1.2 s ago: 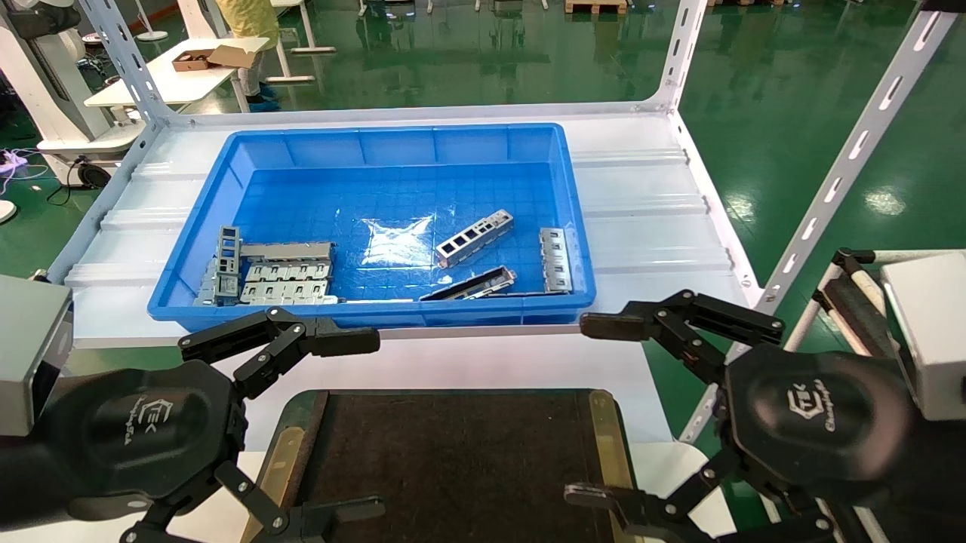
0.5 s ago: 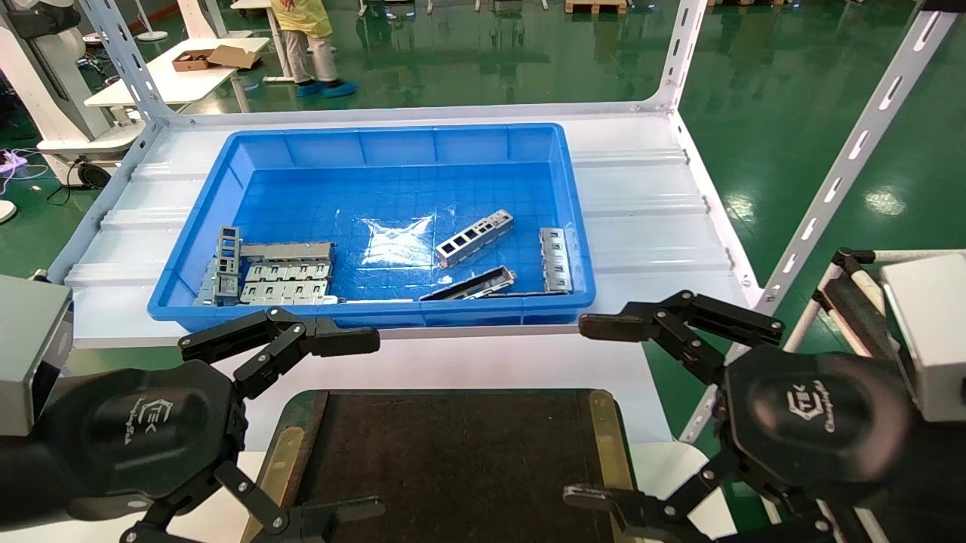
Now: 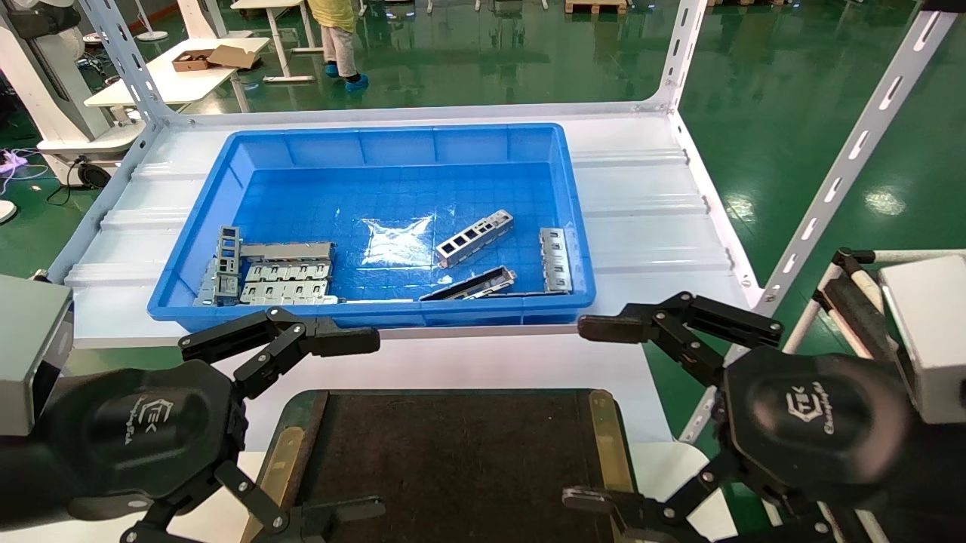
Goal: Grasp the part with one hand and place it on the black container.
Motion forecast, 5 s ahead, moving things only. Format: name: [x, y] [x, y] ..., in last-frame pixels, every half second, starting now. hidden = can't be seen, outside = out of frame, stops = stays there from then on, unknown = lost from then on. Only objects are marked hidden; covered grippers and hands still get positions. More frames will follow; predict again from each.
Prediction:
perforated silver metal bracket: [474, 238] [474, 238] [474, 238] [474, 238] [474, 238] [474, 238] [474, 238] [479, 238] [493, 225] [506, 190] [522, 218]
robot's left gripper: [333, 412] [375, 331] [435, 227] [453, 214] [458, 219] [454, 231] [449, 244] [455, 254] [460, 249] [475, 215] [498, 186]
robot's right gripper: [664, 414] [664, 414] [664, 414] [664, 414] [664, 414] [664, 414] [658, 413] [645, 411] stops

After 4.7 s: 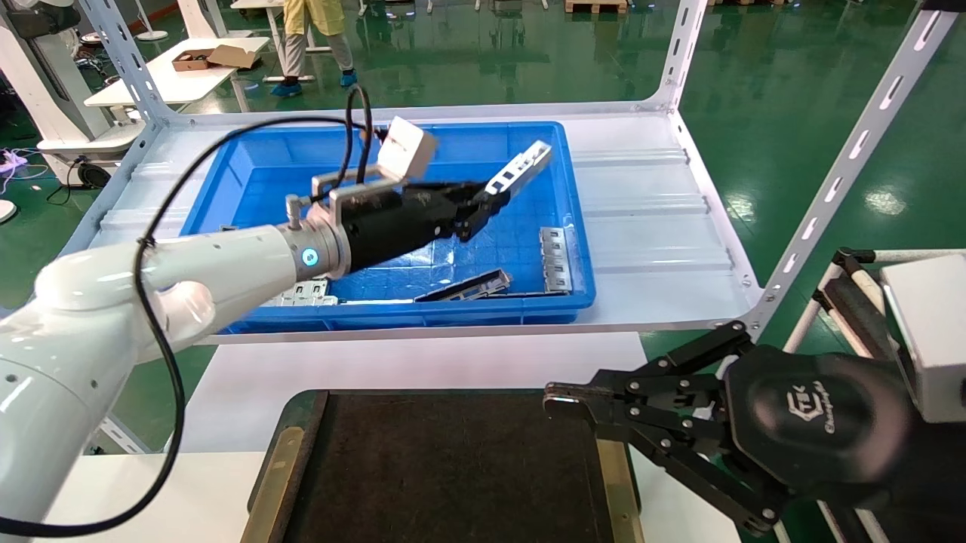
perforated silver metal bracket: [512, 176] [530, 245] [516, 330] [455, 437] [428, 460] [441, 460] [448, 462] [451, 467] [455, 471] stops
robot's left gripper: [485, 188] [491, 235] [475, 401] [413, 490] [402, 494] [428, 493] [433, 494] [439, 498] [436, 501] [450, 486] [450, 493]

